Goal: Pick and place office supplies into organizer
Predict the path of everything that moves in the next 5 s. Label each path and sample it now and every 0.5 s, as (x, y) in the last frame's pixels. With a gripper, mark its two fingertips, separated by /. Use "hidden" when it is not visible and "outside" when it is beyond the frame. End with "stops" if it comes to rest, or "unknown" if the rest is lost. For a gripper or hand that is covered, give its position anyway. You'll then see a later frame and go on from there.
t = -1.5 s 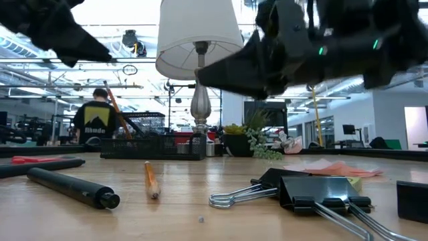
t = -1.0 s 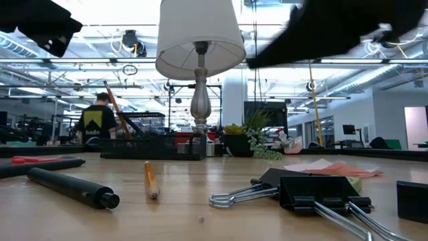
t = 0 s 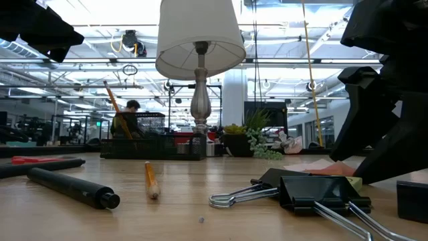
pink sticky note pad: (329, 169) (304, 162) (279, 156) (250, 141) (201, 96) (185, 93) (150, 143) (136, 163) stops
orange pencil: (151, 181) (151, 181) (151, 181) (151, 181) (151, 181) (151, 181) (139, 181) stops
robot's right gripper: (351, 177)/(331, 157) (345, 176)/(338, 169) (304, 152)/(304, 151) (240, 119)/(240, 119) (201, 76)/(201, 76) (183, 75)/(183, 75) (181, 91)/(181, 91) (175, 99)/(175, 94) (155, 157)/(157, 129) (169, 173)/(166, 145) (174, 177)/(169, 150)

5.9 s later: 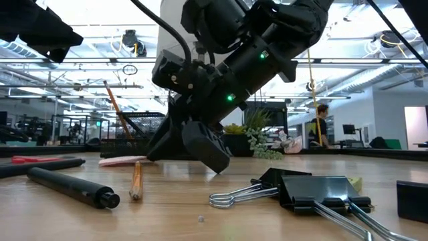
pink sticky note pad: (128, 161) (127, 161) (124, 161) (121, 161) (142, 145) (164, 128) (177, 127) (176, 146) (175, 155) stops
robot's left gripper: (81, 40)/(71, 32) (81, 40)/(71, 32) (80, 40)/(71, 32) (80, 31)/(70, 21) (80, 32)/(70, 22) (77, 32)/(67, 22) (77, 32)/(67, 22) (77, 32)/(67, 21) (76, 37)/(66, 27) (74, 47)/(64, 38) (73, 53)/(63, 45)
robot's right gripper: (161, 167)/(160, 156) (162, 174)/(160, 163) (159, 175)/(157, 159) (177, 198)/(177, 196) (176, 136)/(176, 136) (185, 104)/(185, 104) (188, 114)/(188, 114) (188, 129)/(189, 122) (169, 109)/(172, 97) (150, 94)/(159, 87) (135, 100)/(144, 101)

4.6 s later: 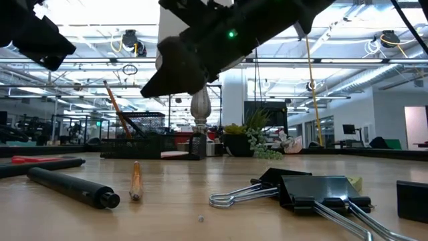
yellow sticky note pad: (343, 184) (343, 184) (343, 184) (343, 184) (343, 184) (343, 184) (343, 184) hidden (259, 173) (242, 150) (217, 124)
robot's left gripper: (73, 50)/(63, 41) (73, 54)/(63, 45) (74, 60)/(65, 53) (85, 61)/(78, 55) (72, 69)/(63, 63) (70, 67)/(60, 59) (82, 58)/(74, 49) (85, 54)/(78, 44) stops
robot's right gripper: (146, 94)/(155, 88) (136, 98)/(145, 99) (217, 72)/(216, 78) (332, 93)/(318, 105) (350, 130)/(332, 136) (382, 172)/(331, 170) (357, 190)/(313, 180) (331, 205)/(320, 201) (274, 169)/(270, 167) (245, 145)/(243, 143) (224, 120)/(223, 119)

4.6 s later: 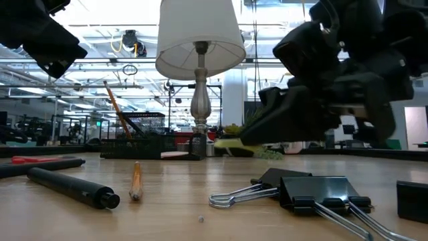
yellow sticky note pad: (238, 145) (212, 118) (185, 92) (156, 81) (139, 106) (127, 115) (130, 127) hidden hidden hidden hidden
robot's left gripper: (85, 54)/(78, 44) (87, 54)/(80, 45) (97, 44)/(94, 37) (91, 26)/(86, 18) (89, 16)/(84, 8) (86, 13)/(80, 3) (85, 13)/(79, 3) (83, 18)/(78, 9) (85, 33)/(79, 24) (90, 26)/(84, 17) (85, 30)/(78, 21)
robot's right gripper: (240, 138)/(238, 137) (219, 111)/(218, 111) (188, 87)/(189, 87) (160, 75)/(162, 76) (141, 103)/(144, 103) (132, 112)/(134, 112) (138, 122)/(144, 119) (133, 125)/(141, 124) (153, 54)/(161, 58) (259, 34)/(256, 44) (297, 42)/(295, 49)

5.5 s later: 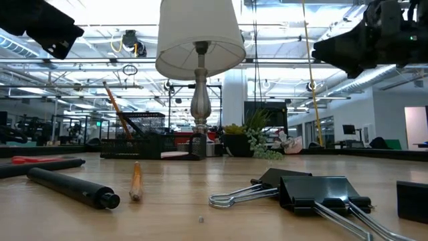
red-handled scissors: (37, 161) (37, 161) (37, 161) (37, 161) (45, 161) (50, 161) (53, 161) (59, 162) (56, 163) (55, 157) (81, 106)
black click pen: (73, 187) (73, 187) (73, 187) (73, 187) (73, 187) (73, 187) (73, 187) (78, 187) (102, 186) (110, 186) (112, 185)
black pen: (39, 168) (39, 168) (39, 168) (39, 168) (40, 168) (41, 169) (42, 169) (45, 169) (55, 170) (66, 170) (71, 170)
robot's left gripper: (82, 33)/(74, 25) (59, 38)/(45, 29) (34, 91)/(18, 86) (24, 138)/(11, 136) (26, 154)/(12, 154) (29, 141)/(14, 142) (38, 157)/(24, 160) (46, 158)/(33, 159) (36, 164)/(30, 165) (37, 156)/(32, 156) (66, 106)/(63, 106)

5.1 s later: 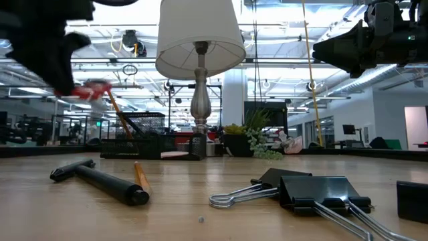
red-handled scissors: (87, 94) (105, 83) (118, 77) (120, 80) (132, 111) (129, 117) stops
orange pencil: (120, 116) (120, 116) (120, 116) (120, 116) (122, 117) (127, 122) stops
robot's left gripper: (73, 93)/(71, 94) (93, 70)/(92, 71) (101, 71)/(101, 72) (103, 69)/(104, 72) (114, 73)/(114, 74) (110, 82)/(109, 84) (101, 89)/(96, 89) (68, 80)/(34, 58) (32, 50)/outside (1, 67)/outside (5, 135)/outside

